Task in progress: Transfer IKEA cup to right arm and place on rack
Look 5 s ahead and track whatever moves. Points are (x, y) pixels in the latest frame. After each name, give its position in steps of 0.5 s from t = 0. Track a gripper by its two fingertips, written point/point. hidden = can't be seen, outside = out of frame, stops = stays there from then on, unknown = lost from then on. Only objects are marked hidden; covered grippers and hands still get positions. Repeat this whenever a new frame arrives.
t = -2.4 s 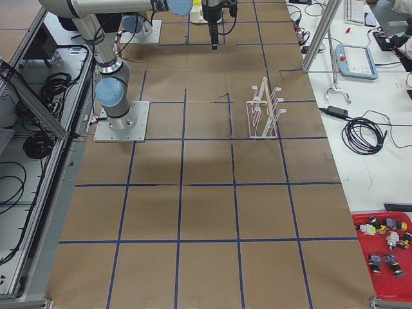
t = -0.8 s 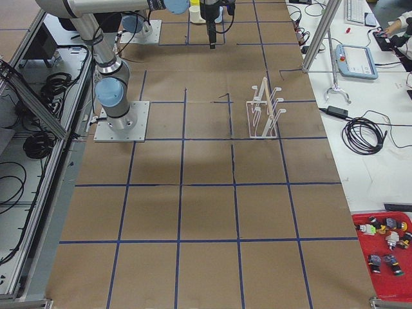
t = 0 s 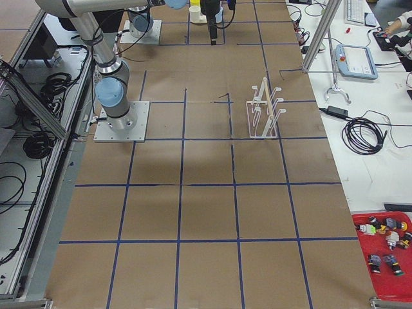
light blue cup: (218, 14) (218, 14) (218, 14) (218, 14) (218, 14) (220, 10) (221, 6) (223, 3) hidden hidden hidden
robot's left gripper: outside outside (222, 3)/(222, 10) (219, 10)/(219, 17) (219, 12)/(219, 18) (219, 13)/(219, 17) (220, 12)/(220, 12) outside outside outside outside
robot's right gripper: (212, 32)/(214, 44) (213, 31)/(215, 44) (212, 31)/(215, 43) (213, 30)/(214, 42) (219, 24)/(217, 39) (219, 19)/(215, 36) (218, 23)/(213, 42) stops

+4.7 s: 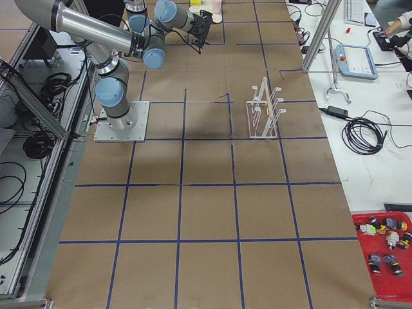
light blue cup: hidden (249, 8) (242, 12) (231, 18) (229, 23) (228, 25) (228, 27) stops
robot's left gripper: outside (252, 2)/(251, 2) (235, 12)/(234, 12) (226, 18)/(225, 18) (224, 24)/(223, 24) stops
robot's right gripper: (215, 25)/(209, 44) (216, 24)/(210, 43) (216, 24)/(210, 43) (219, 19)/(211, 38) (221, 20)/(211, 36) (222, 25)/(211, 41) (228, 26)/(216, 41) (234, 23)/(222, 37) stops

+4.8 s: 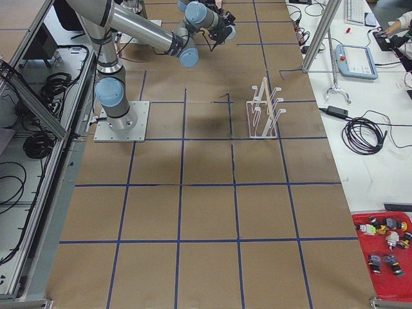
light blue cup: (229, 29) (229, 29) (229, 29) (233, 30) (239, 31) (252, 36) (274, 47) (286, 60) (291, 71) (289, 77) (284, 85)
robot's left gripper: (222, 25)/(222, 25) (223, 24)/(222, 24) (228, 21)/(218, 20) (236, 12)/(226, 12) (243, 4)/(237, 6) (243, 4)/(243, 9) outside/(239, 2) outside outside outside outside
robot's right gripper: (235, 25)/(224, 37) (234, 25)/(225, 35) (234, 24)/(225, 35) (235, 24)/(226, 34) (242, 24)/(234, 36) (261, 35)/(258, 48) (280, 41)/(282, 52) (290, 55)/(293, 64) (297, 66)/(299, 76) (294, 73)/(296, 83) (286, 80)/(289, 89)

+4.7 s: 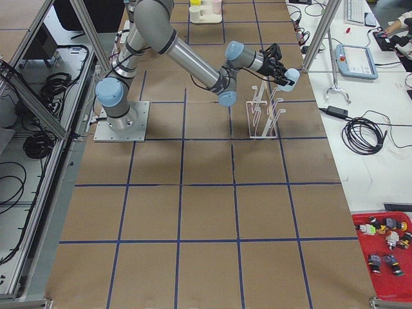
light blue cup: (288, 79) (282, 89) (277, 95) stops
robot's left gripper: outside outside (199, 5)/(198, 12) (199, 11)/(198, 18) (198, 11)/(197, 17) (197, 13)/(197, 13) (200, 8)/(200, 8) outside outside outside outside
robot's right gripper: (291, 76)/(294, 85) (285, 79)/(287, 89) (284, 75)/(287, 87) (288, 58)/(292, 70) (280, 34)/(281, 50) (264, 20)/(260, 38) (253, 16)/(246, 33) (252, 14)/(245, 32) (252, 13)/(245, 31) (253, 14)/(246, 32) (252, 18)/(245, 36)

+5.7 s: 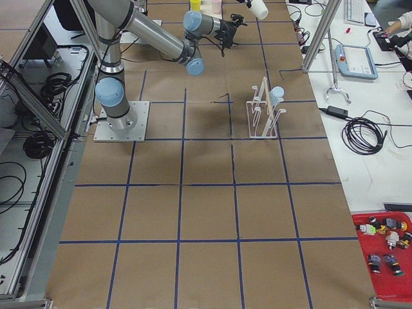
white cup: (258, 8) (255, 14) (251, 20) (249, 25) stops
robot's left gripper: (252, 8)/(252, 8) (246, 19)/(246, 19) (244, 22)/(244, 22) stops
robot's right gripper: (247, 26)/(239, 43) (247, 22)/(238, 37) (249, 19)/(239, 34) (248, 19)/(239, 34) (248, 18)/(239, 33) (250, 20)/(240, 35) (253, 20)/(243, 35) (256, 19)/(247, 34) stops

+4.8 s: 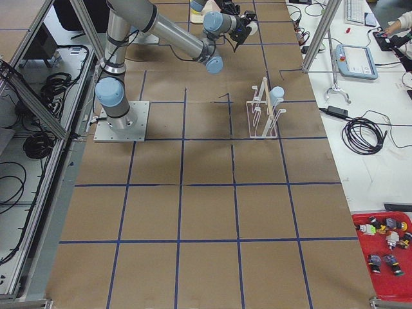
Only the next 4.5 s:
white cup: (249, 27) (249, 27) (249, 27) (250, 28) (258, 32) (266, 37) (276, 46) (288, 66) (294, 84) (295, 97)
robot's left gripper: (242, 22)/(242, 22) (242, 22)/(242, 22) (242, 22)/(242, 22) (246, 20)/(240, 21) (248, 14)/(238, 16) (249, 3)/(239, 6) outside outside outside outside
robot's right gripper: (257, 22)/(247, 36) (257, 22)/(248, 36) (256, 23)/(249, 34) (256, 23)/(249, 34) (258, 23)/(251, 34) (269, 27)/(262, 39) (281, 40)/(279, 54) (295, 62)/(299, 72) (301, 83)/(306, 92) (299, 93)/(305, 102)

